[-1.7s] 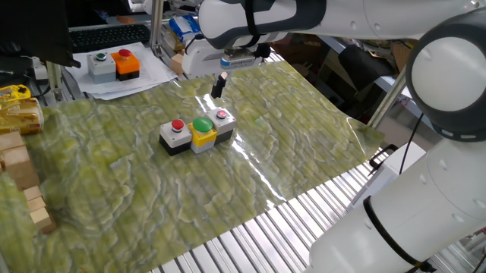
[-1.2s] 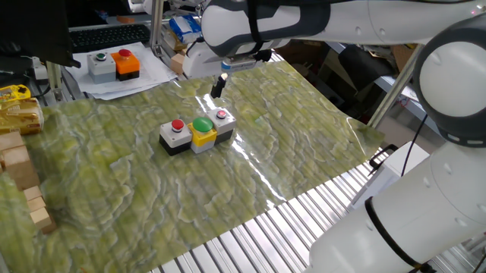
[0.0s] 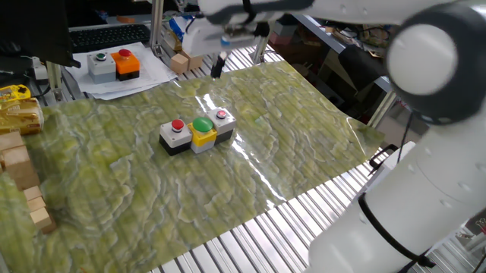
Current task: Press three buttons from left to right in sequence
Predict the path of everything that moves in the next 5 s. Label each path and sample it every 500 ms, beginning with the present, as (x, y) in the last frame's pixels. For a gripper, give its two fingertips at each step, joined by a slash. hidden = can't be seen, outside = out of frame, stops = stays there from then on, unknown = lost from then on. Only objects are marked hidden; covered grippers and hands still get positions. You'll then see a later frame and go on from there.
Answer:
robot gripper: (213, 77)/(218, 77) (214, 71)/(219, 71) (215, 66)/(220, 65) (216, 66)/(220, 65) (216, 67)/(220, 66) (216, 67)/(220, 66) (217, 68)/(221, 67) (219, 70)/(225, 69) (221, 72)/(228, 71) (224, 75)/(231, 73) (220, 78)/(237, 72)

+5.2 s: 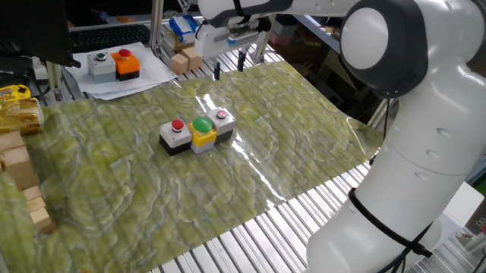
robot gripper: (216, 80)/(240, 71) (215, 80)/(242, 70) (216, 88)/(241, 78) (217, 98)/(240, 87) (218, 106)/(240, 94) (219, 108)/(241, 94) (219, 111)/(241, 96) stops

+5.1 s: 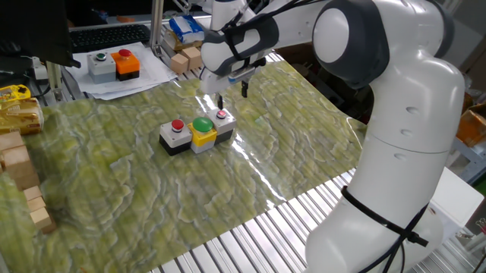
robot gripper: (220, 108)/(245, 96) (224, 108)/(248, 96) (223, 111)/(247, 99) (222, 114)/(246, 102) (222, 114)/(246, 102) (223, 111)/(244, 100) (224, 106)/(241, 98) (225, 102)/(238, 95) (226, 97)/(234, 93) (227, 93)/(231, 91) (223, 95)/(227, 94)

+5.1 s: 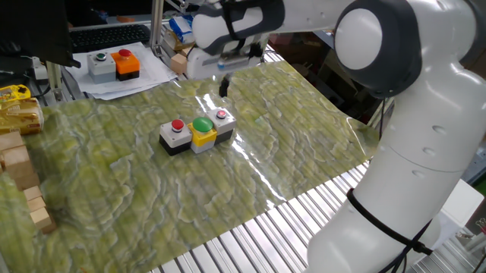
robot gripper: (222, 96)/(226, 96) (207, 113)/(211, 113) (206, 117)/(210, 117) (204, 120)/(208, 120) (204, 122)/(207, 122) (204, 124)/(207, 124) (205, 115)/(209, 115) (208, 106)/(211, 106) (210, 99)/(213, 99) stops

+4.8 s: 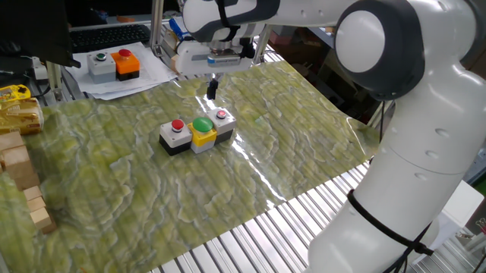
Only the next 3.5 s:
robot gripper: (209, 99)/(213, 99) (209, 99)/(213, 99) (196, 104)/(199, 104) (184, 113)/(188, 113) (176, 120)/(181, 120) (175, 122)/(179, 122) stops

